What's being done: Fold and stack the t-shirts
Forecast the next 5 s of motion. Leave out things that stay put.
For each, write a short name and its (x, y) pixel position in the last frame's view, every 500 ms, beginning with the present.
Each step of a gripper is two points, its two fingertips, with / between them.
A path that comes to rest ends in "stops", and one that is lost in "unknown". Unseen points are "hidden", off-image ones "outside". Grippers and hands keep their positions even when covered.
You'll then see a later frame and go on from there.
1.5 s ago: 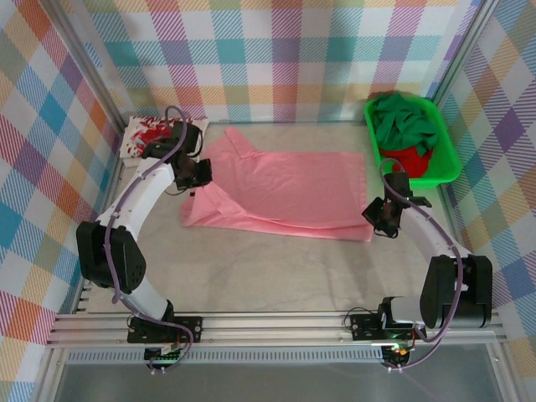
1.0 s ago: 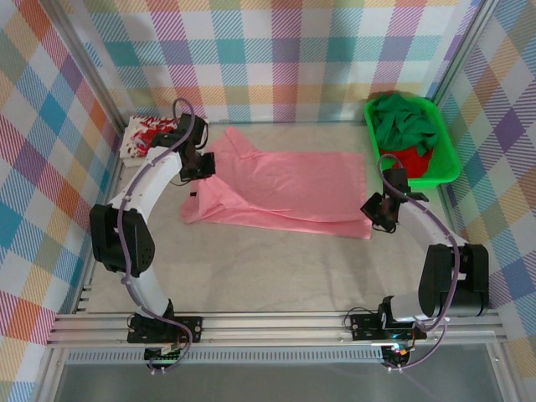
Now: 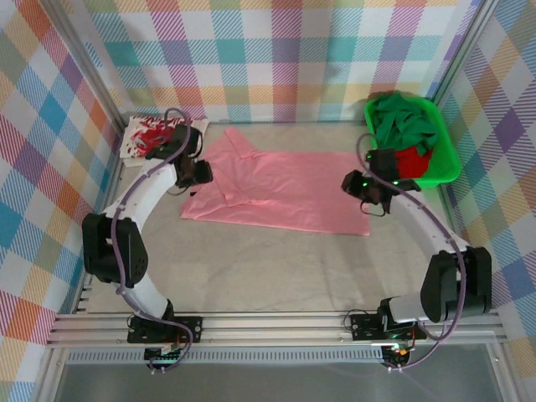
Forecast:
pink t-shirt: (277, 187) (277, 187) (277, 187) (277, 187) (277, 187) (277, 187) (277, 187) (275, 189) (273, 198) (276, 202) (276, 202)
robot's left gripper: (192, 180)/(206, 177) (218, 196)/(231, 192) (225, 195)/(233, 193) (231, 190)/(233, 190) (241, 174)/(242, 174) (250, 154)/(258, 154) (198, 202)/(205, 198) (200, 214)/(206, 210) (193, 240)/(199, 236) (196, 230)/(200, 227) (192, 231)/(195, 228)
robot's right gripper: (346, 184)/(354, 187) (302, 198)/(310, 198) (307, 195)/(315, 195) (310, 191)/(319, 191) (310, 191)/(321, 191) (307, 191)/(317, 191) (291, 180)/(300, 179) (294, 186)/(303, 187) (296, 202)/(305, 203) (243, 191)/(251, 184) (216, 214)/(218, 204)

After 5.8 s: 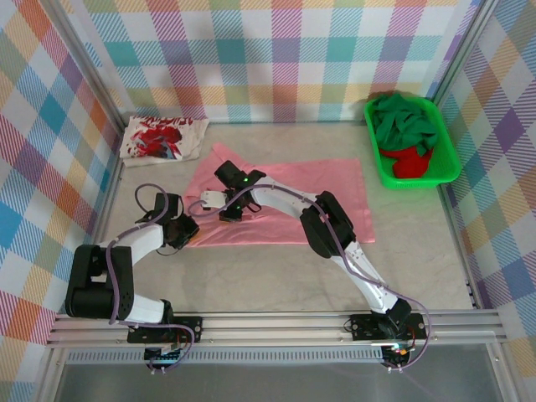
robot's left gripper: (191, 234)/(194, 231) (190, 236)/(193, 233) (189, 237)/(192, 234) (188, 238)/(191, 235) (184, 241)/(188, 237) (183, 179)/(192, 174) (202, 153)/(214, 148) (202, 157)/(211, 152) (204, 152)/(211, 149) (203, 151)/(211, 147) (207, 149)/(207, 148)
robot's right gripper: (222, 217)/(222, 214) (222, 213)/(222, 213) (225, 198)/(225, 197) (229, 185)/(229, 183) (241, 185)/(243, 180) (296, 174)/(301, 173) (298, 168)/(305, 167) (302, 168)/(310, 167) stops

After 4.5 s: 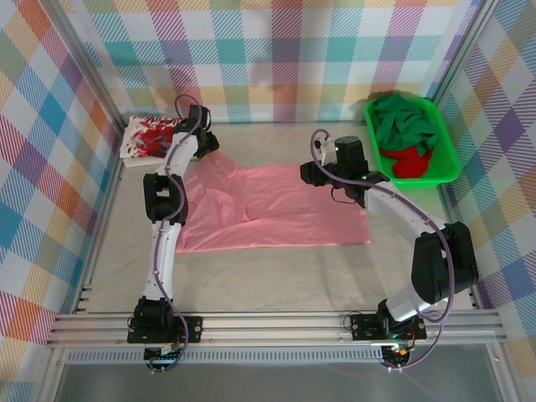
pink t-shirt: (269, 205) (269, 205) (268, 203) (268, 204) (268, 205) (268, 205) (268, 205) (272, 210) (274, 216) (271, 212) (270, 209)
robot's left gripper: (203, 151)/(211, 147) (207, 149)/(207, 148) (206, 130)/(206, 130) (207, 144)/(208, 143) (207, 143)/(207, 143) (207, 156)/(207, 156) (209, 146)/(210, 146) (206, 163)/(206, 162) (195, 201)/(196, 201) (189, 163)/(189, 162) (195, 143)/(195, 143)
robot's right gripper: (302, 169)/(310, 167) (304, 168)/(312, 166) (320, 150)/(328, 151) (334, 154)/(345, 156) (338, 156)/(352, 159) (344, 161)/(346, 161) (349, 152)/(349, 152) (357, 156)/(357, 156) (358, 184)/(358, 184) (357, 169)/(357, 169) (353, 156)/(353, 156)

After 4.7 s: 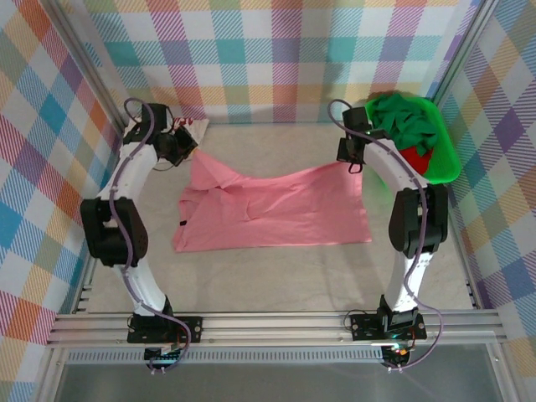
robot's left gripper: (193, 147)/(194, 147) (194, 140)/(194, 140) (189, 165)/(190, 165) (194, 194)/(194, 194) (188, 220)/(194, 214) (224, 212)/(234, 211) (224, 211)/(224, 211) (219, 206)/(234, 206) (221, 212)/(231, 213) (228, 215)/(229, 215) (231, 213)/(231, 213)
robot's right gripper: (354, 155)/(354, 155) (355, 157)/(355, 157) (357, 175)/(357, 175) (357, 189)/(357, 189) (349, 200)/(360, 203) (306, 194)/(315, 195) stops

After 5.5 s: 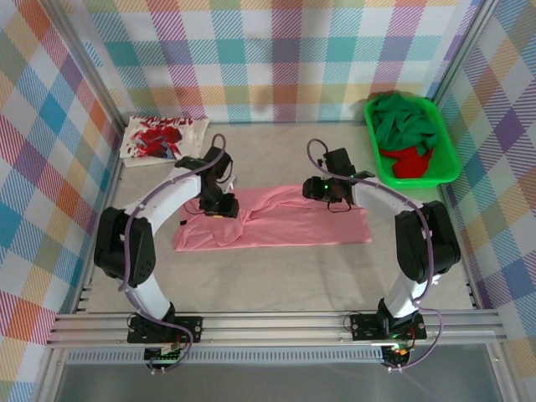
robot's left gripper: (222, 215)/(232, 216) (199, 226)/(210, 223) (188, 205)/(201, 201) (197, 198)/(198, 198) (196, 180)/(196, 180) (179, 179)/(193, 179) (191, 234)/(202, 228) (199, 230)/(208, 226) (197, 229)/(205, 225) (192, 229)/(201, 225) (188, 226)/(196, 222)
robot's right gripper: (306, 191)/(317, 193) (304, 191)/(315, 193) (304, 191)/(315, 192) (304, 189)/(316, 191) (304, 189)/(316, 191) (302, 190)/(313, 191) (242, 216)/(251, 219) (236, 218)/(243, 222) (238, 222)/(238, 222) (247, 225)/(247, 225) (251, 225)/(257, 227)

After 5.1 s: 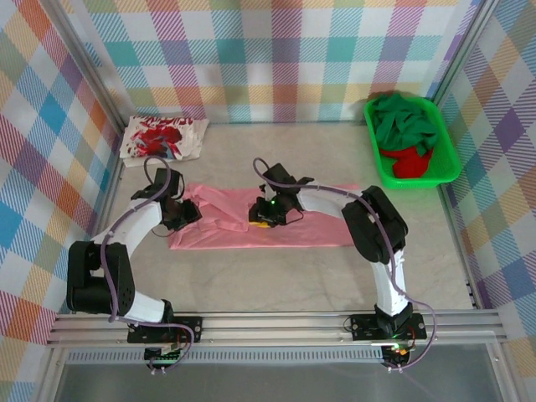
robot's left gripper: (188, 223)/(196, 218) (195, 224)/(202, 221) (200, 223)/(203, 221) (199, 221)/(199, 221) (192, 233)/(196, 231) (191, 213)/(199, 209) (202, 210)/(208, 206) (210, 188)/(216, 184) (242, 152)/(248, 149) (245, 153)/(253, 150) (232, 157)/(239, 155)
robot's right gripper: (251, 222)/(257, 224) (250, 209)/(256, 210) (253, 209)/(259, 211) (254, 210)/(261, 212) (255, 210)/(262, 212) (289, 195)/(292, 196) (302, 198)/(307, 198) (312, 205)/(317, 205) (287, 249)/(292, 248) (280, 214)/(288, 214) (286, 192)/(286, 192)

